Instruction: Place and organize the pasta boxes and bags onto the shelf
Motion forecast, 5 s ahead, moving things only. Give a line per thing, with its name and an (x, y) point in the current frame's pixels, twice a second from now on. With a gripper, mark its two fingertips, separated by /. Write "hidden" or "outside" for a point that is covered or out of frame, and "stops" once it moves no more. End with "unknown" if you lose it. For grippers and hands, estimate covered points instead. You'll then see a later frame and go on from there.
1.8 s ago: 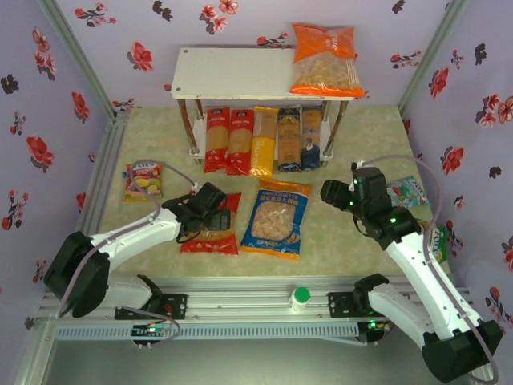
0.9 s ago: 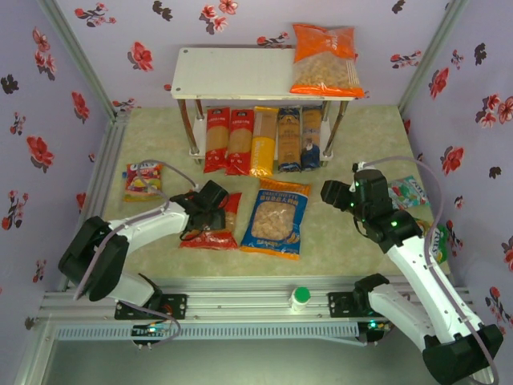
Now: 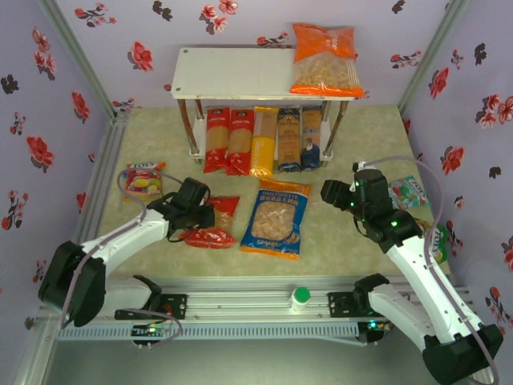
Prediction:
red pasta bag: (211, 221) (209, 205) (212, 173) (214, 128) (214, 92) (215, 61) (215, 55) (215, 59) (214, 64) stops
robot's left gripper: (209, 218)/(210, 218) (207, 201)/(208, 201) (207, 167)/(208, 168) (204, 122)/(205, 123) (206, 71)/(207, 71) (208, 51)/(209, 52) (206, 47)/(208, 47) (206, 51)/(210, 52) (200, 57)/(220, 59) (195, 64)/(216, 64) (199, 63)/(224, 62)
robot's right gripper: (328, 185)/(347, 191) (328, 185)/(347, 190) (326, 185)/(345, 190) (324, 183)/(343, 189) (322, 183)/(341, 188) (319, 180)/(338, 185) (316, 179)/(335, 185) (315, 177)/(334, 182) stops

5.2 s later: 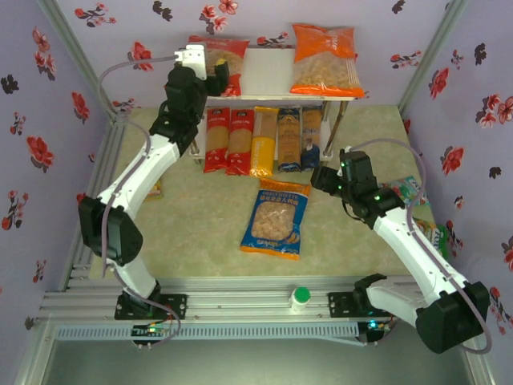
blue pasta bag: (276, 218) (276, 218) (276, 218) (276, 218) (275, 218) (274, 219) (271, 220) (270, 219) (270, 218) (273, 217) (286, 216)
robot's left gripper: (193, 60)/(220, 60) (162, 99)/(188, 102) (196, 201)/(213, 204) (202, 211)/(219, 211) (200, 206)/(216, 205) (201, 205)/(217, 204) (206, 210)/(221, 209) (207, 210)/(221, 208) (208, 209)/(219, 207) (209, 206)/(218, 205) (209, 204)/(218, 203)
robot's right gripper: (317, 174)/(336, 180) (307, 189)/(326, 192) (274, 215)/(297, 217) (264, 213)/(292, 217) (263, 216)/(291, 219) (263, 218)/(286, 220) (257, 223)/(279, 219) (259, 223)/(269, 222) (261, 222)/(269, 221) (263, 221)/(269, 220) (279, 214)/(286, 213)

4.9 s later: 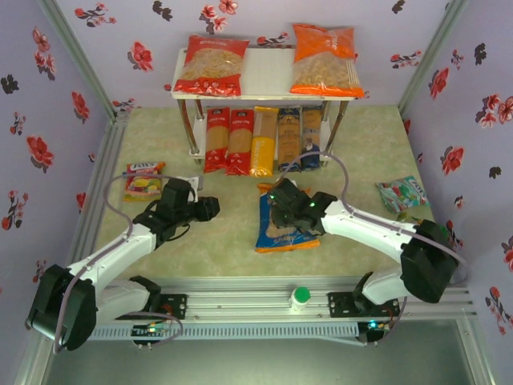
blue pasta bag: (286, 217) (288, 209) (286, 191) (281, 140) (276, 88) (272, 49) (272, 55) (271, 59) stops
robot's left gripper: (209, 204)/(218, 203) (208, 203)/(217, 202) (206, 198)/(215, 197) (205, 195)/(214, 194) (203, 195)/(212, 194) (197, 193)/(206, 192) (197, 194)/(206, 193) (196, 194)/(206, 193) (193, 195)/(209, 192) (192, 195)/(210, 192) (188, 192)/(206, 190)
robot's right gripper: (278, 215)/(284, 214) (279, 207)/(285, 206) (280, 185)/(286, 183) (266, 133)/(273, 130) (265, 63)/(273, 61) (274, 33)/(282, 32) (274, 34)/(281, 34) (263, 46)/(270, 46) (255, 55)/(280, 55) (251, 59)/(277, 58) (299, 25)/(316, 26)

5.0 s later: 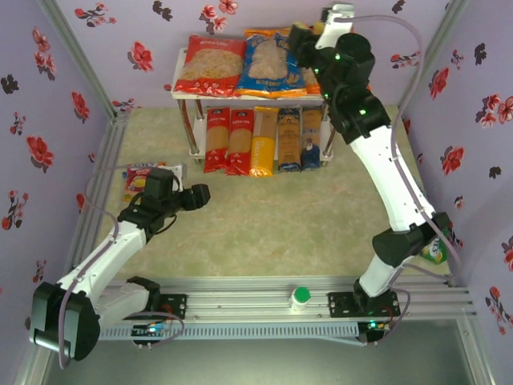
robot's left gripper: (188, 193)/(206, 190) (181, 184)/(200, 181) (175, 182)/(194, 178) (168, 176)/(188, 171) (151, 168)/(179, 162) (129, 179)/(160, 171) (136, 195)/(164, 190) (145, 184)/(173, 184) (145, 184)/(174, 184) (145, 181)/(173, 180) (139, 180)/(167, 177)
robot's right gripper: (297, 25)/(315, 26) (324, 52)/(329, 53) (324, 64)/(333, 66) (320, 55)/(346, 59) (377, 113)/(412, 124) (364, 189)/(394, 204) (362, 187)/(391, 202) (356, 190)/(385, 200) (353, 184)/(382, 193) (358, 174)/(385, 183) (356, 176)/(383, 184)

